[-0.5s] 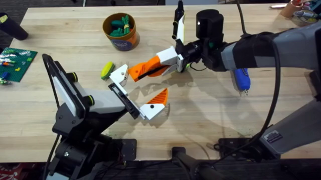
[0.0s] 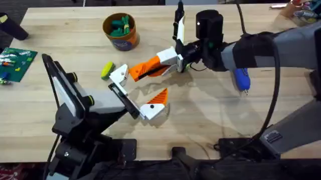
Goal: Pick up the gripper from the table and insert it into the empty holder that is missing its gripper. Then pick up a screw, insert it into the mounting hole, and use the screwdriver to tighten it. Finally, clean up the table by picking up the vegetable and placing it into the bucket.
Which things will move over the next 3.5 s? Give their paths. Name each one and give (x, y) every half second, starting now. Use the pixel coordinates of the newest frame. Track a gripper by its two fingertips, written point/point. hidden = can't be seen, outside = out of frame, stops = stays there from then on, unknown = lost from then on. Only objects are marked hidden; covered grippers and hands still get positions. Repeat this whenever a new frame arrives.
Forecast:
right gripper: (136, 78)/(140, 78) (135, 77)/(139, 78) (134, 76)/(137, 78) (132, 78)/(136, 79) (129, 81)/(132, 82) stops

